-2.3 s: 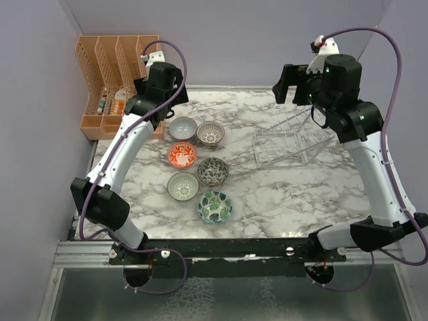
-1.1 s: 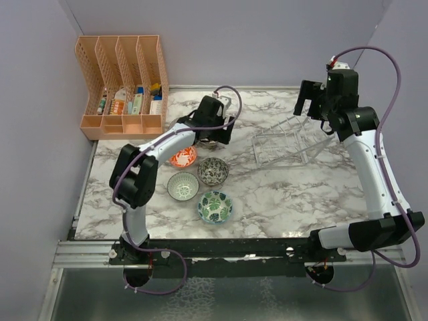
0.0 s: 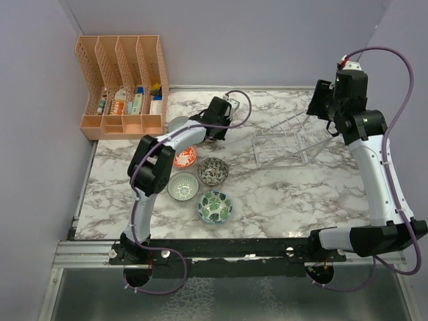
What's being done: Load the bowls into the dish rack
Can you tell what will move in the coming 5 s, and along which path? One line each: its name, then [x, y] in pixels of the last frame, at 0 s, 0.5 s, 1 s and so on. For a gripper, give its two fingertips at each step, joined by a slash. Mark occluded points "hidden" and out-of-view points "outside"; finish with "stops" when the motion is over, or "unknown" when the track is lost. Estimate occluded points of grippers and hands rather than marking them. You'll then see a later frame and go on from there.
white bowl with brown lattice pattern: [211, 133] [233, 121] [251, 128] [263, 134] [268, 136] [270, 138] [272, 138] [272, 138] [272, 140] stops
robot's left gripper: [222, 135]/[223, 135] [240, 122]/[241, 122] [251, 121]/[251, 121] [260, 119]/[260, 119] [263, 122]/[263, 122] [266, 128]/[266, 128] [265, 128]/[265, 128] [266, 126]/[266, 126] [265, 130]/[265, 130] [266, 134]/[266, 132] [263, 143]/[260, 130]
robot's right gripper: [312, 105]/[326, 108] [315, 100]/[325, 103] [310, 100]/[324, 104] [301, 100]/[327, 107] [301, 100]/[327, 107] [302, 100]/[328, 107] [302, 100]/[327, 107] [302, 100]/[327, 107] [302, 100]/[327, 107] [299, 101]/[324, 107] [297, 101]/[322, 108]

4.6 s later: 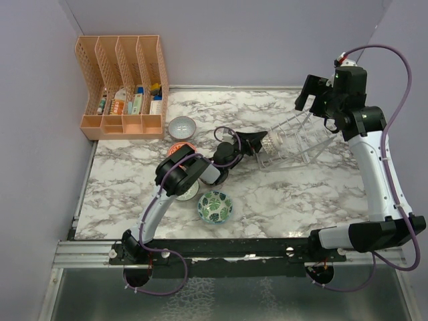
pink bowl with dark floral interior: [213, 172] [213, 172] [213, 172] [213, 172] [213, 172] [220, 173] [221, 177] [217, 166] stops
robot's left gripper: [267, 135]/[266, 132] [263, 144]/[260, 129] [254, 136]/[257, 119] [230, 143]/[243, 131] [220, 169]/[234, 169] [229, 179]/[233, 180] [221, 178]/[225, 179] [219, 161]/[232, 166] [221, 157]/[234, 163] [224, 170]/[234, 176] [226, 171]/[227, 172]
robot's right gripper: [299, 101]/[324, 107] [297, 101]/[322, 108] [298, 101]/[323, 107] [299, 103]/[325, 109] [298, 109]/[322, 115] [298, 109]/[323, 115] [301, 108]/[326, 115] stops

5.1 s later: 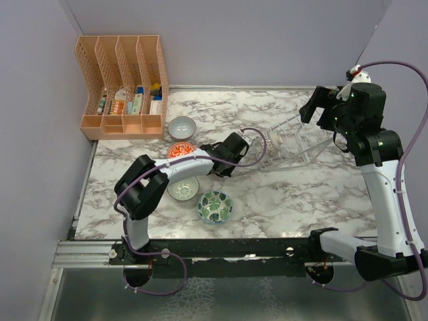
pink bowl with dark floral interior: [219, 164] hidden [265, 126] [270, 126] [277, 125] [279, 130] [280, 131] [281, 132] [281, 134] stops
robot's left gripper: [226, 169]/[226, 169] [247, 140]/[247, 141] [262, 121]/[262, 121] [268, 115]/[268, 115] [272, 111]/[272, 111] [274, 117]/[274, 117] [274, 118]/[274, 118] [275, 119]/[275, 119] [276, 122]/[276, 122] [277, 123]/[277, 123] [276, 126]/[276, 123]
robot's right gripper: [303, 109]/[329, 115] [306, 99]/[332, 106] [301, 90]/[326, 98] [297, 90]/[320, 98] [297, 90]/[320, 97] [296, 91]/[320, 97] [296, 91]/[320, 97] [295, 92]/[319, 98] [295, 94]/[319, 100] [294, 96]/[318, 101] [293, 98]/[316, 104]

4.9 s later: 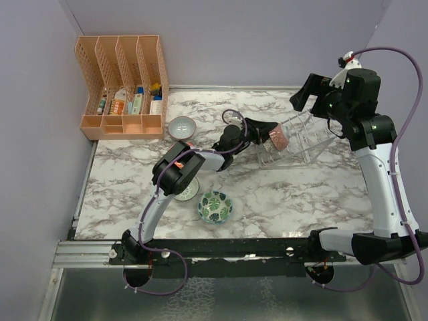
grey-blue bowl: [182, 128] [182, 128] [182, 128] [182, 128] hidden hidden hidden hidden [207, 113] [241, 111] [277, 118]
robot's left gripper: [276, 125]/[276, 123] [272, 128]/[272, 124] [265, 130]/[266, 124] [244, 127]/[248, 119] [198, 135]/[214, 131] [194, 124]/[206, 127] [187, 131]/[197, 134] [189, 135]/[192, 136] [203, 127]/[203, 127] [243, 94]/[243, 94] [275, 108]/[275, 108]
robot's right gripper: [293, 98]/[317, 104] [292, 98]/[316, 104] [292, 99]/[316, 104] [292, 99]/[316, 104] [290, 104]/[313, 109] [288, 105]/[311, 110] [289, 105]/[311, 109] [289, 105]/[312, 110] [292, 103]/[316, 108] [295, 95]/[318, 102] [295, 88]/[318, 95]

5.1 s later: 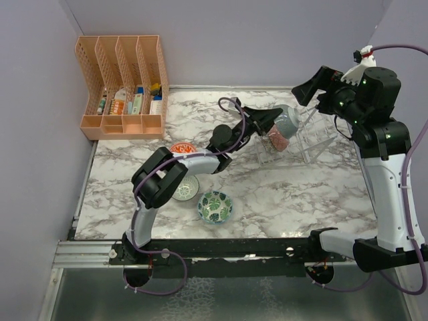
grey-blue bowl: [286, 121] [285, 126] [287, 128] [288, 129] [288, 130] [287, 132] stops
robot's left gripper: [280, 108]/[280, 108] [280, 114]/[280, 114] [281, 116]/[281, 116] [281, 117]/[281, 117] [282, 115]/[282, 115] [281, 120]/[281, 119] [280, 123]/[281, 119] [274, 122]/[275, 118] [270, 117]/[272, 111] [242, 116]/[248, 106] [198, 131]/[213, 127]
robot's right gripper: [295, 88]/[318, 95] [295, 89]/[317, 95] [294, 90]/[317, 96] [293, 93]/[316, 99] [292, 93]/[314, 99] [291, 95]/[314, 100] [291, 95]/[313, 101] [290, 96]/[313, 102] [290, 96]/[313, 102] [290, 97]/[312, 102] [287, 101]/[309, 105]

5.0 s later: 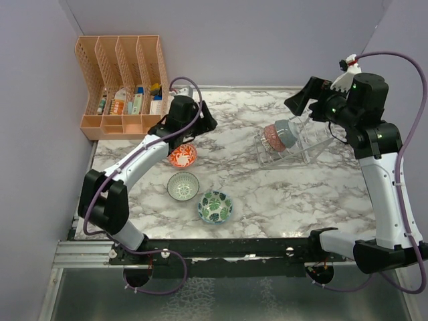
orange and white patterned bowl: [182, 155] [182, 155] [181, 155] [192, 144] [246, 114] [288, 119] [298, 113] [299, 118] [300, 122] [300, 125] [301, 126]
robot's left gripper: [200, 127]/[215, 122] [188, 152]/[201, 152] [194, 156]/[194, 156] [203, 147]/[203, 147] [244, 100]/[244, 100] [287, 106]/[287, 106] [293, 101]/[293, 101] [294, 105]/[294, 105] [296, 110]/[296, 110] [296, 113]/[296, 113] [297, 114]/[297, 113]
robot's right gripper: [287, 100]/[309, 105] [286, 102]/[307, 106] [287, 102]/[308, 106] [288, 101]/[310, 105] [299, 68]/[318, 75] [297, 67]/[316, 72] [297, 68]/[317, 72] [295, 71]/[316, 75] [294, 74]/[314, 78] stops

